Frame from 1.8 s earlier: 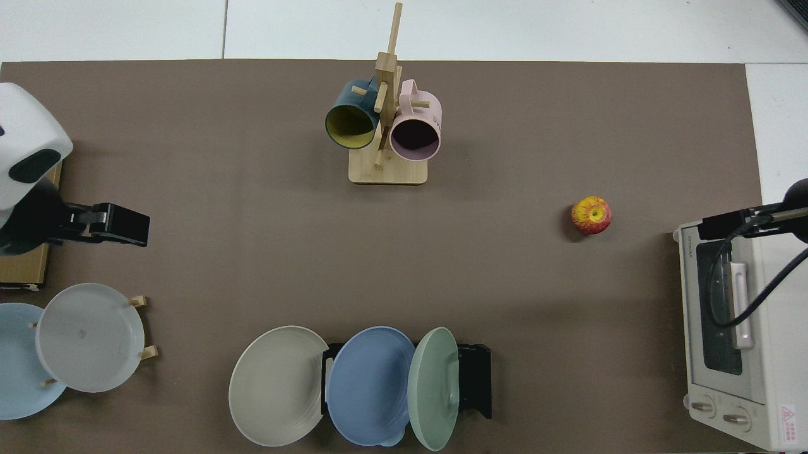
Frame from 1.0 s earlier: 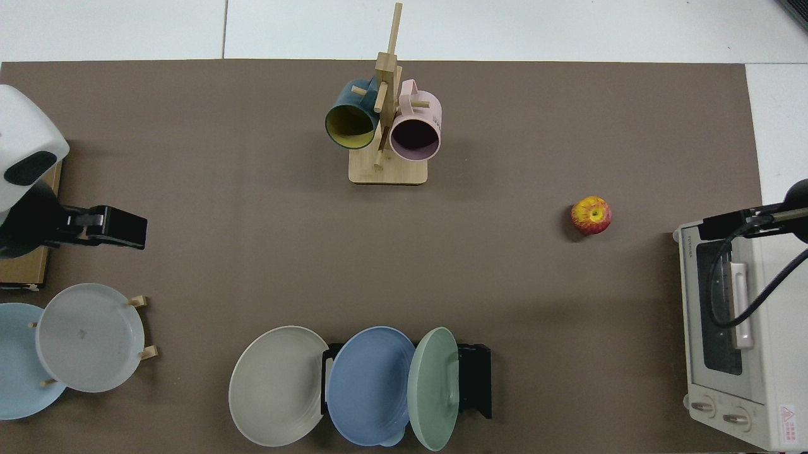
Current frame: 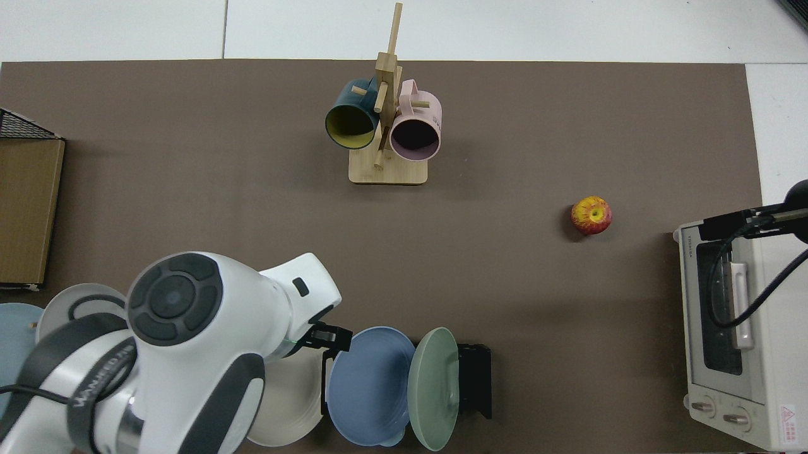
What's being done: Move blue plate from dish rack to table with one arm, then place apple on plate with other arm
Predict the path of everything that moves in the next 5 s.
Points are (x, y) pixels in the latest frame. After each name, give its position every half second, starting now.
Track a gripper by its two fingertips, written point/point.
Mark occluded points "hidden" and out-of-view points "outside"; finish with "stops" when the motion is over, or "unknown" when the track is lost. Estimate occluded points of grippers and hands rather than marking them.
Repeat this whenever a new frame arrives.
blue plate: (371, 386) (371, 386) (370, 386) (358, 379) (312, 330) (305, 281) (339, 240) (374, 230) (398, 234) (409, 236) (407, 237)
robot's left gripper: (335, 339)/(279, 328) (367, 369)/(319, 358) (352, 374)/(331, 369) (327, 366)/(320, 365) (281, 324)/(274, 323) (251, 261)/(245, 260) (303, 230)/(298, 231) (342, 230)/(337, 231) (360, 232)/(355, 233) (381, 234)/(347, 238) (328, 227)/(278, 222)
robot's right gripper: (767, 225)/(704, 233) (766, 226)/(704, 233) (764, 225)/(701, 233) (763, 225)/(701, 233) (763, 225)/(701, 233) (763, 225)/(701, 233) (763, 225)/(701, 233) (763, 225)/(701, 233) (763, 225)/(701, 233) (760, 225)/(698, 233) (745, 218)/(683, 228)

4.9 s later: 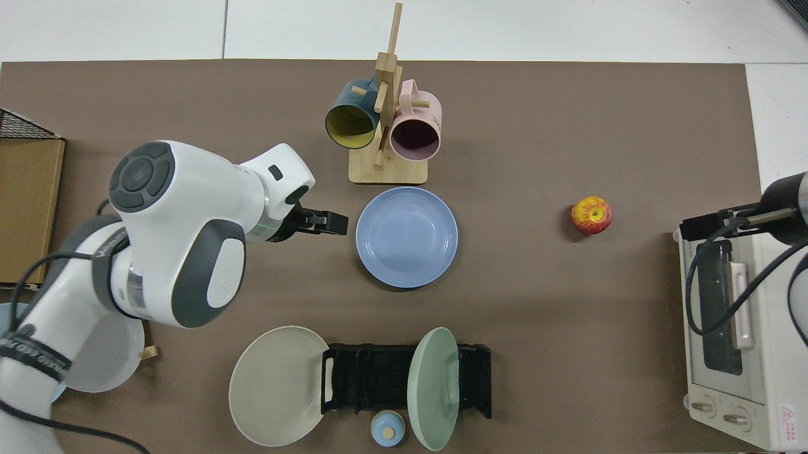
red-yellow apple: (591, 214) (591, 214) (591, 214) (591, 214) (591, 214) (591, 214) (587, 197) (515, 202) (439, 219) (405, 242) (407, 240)
robot's left gripper: (339, 228)/(291, 225) (235, 226)/(168, 220) (191, 238)/(117, 234) (179, 243)/(102, 239) (166, 236)/(91, 230) stops
robot's right gripper: (747, 221)/(685, 231) (706, 189)/(650, 200) (648, 182)/(600, 192) (617, 197)/(573, 206) (616, 213)/(575, 225) (613, 218)/(573, 229) (603, 209)/(573, 215) (539, 199)/(505, 201) (447, 234)/(411, 237) (425, 252)/(393, 256) (425, 249)/(393, 252)

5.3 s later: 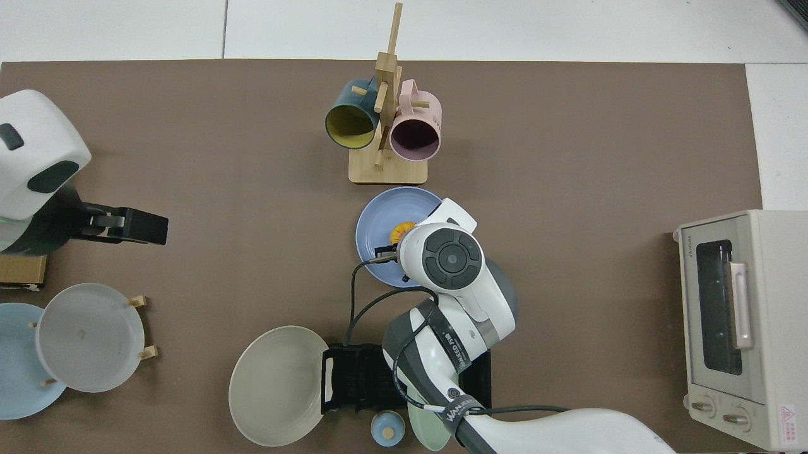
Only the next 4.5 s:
robot's right gripper: (425, 249)/(393, 252) (428, 249)/(387, 253) (486, 212)/(437, 212) (580, 210)/(527, 211) (661, 233)/(604, 241) (717, 233)/(657, 244) (718, 227)/(657, 239) (724, 222)/(663, 233) stops

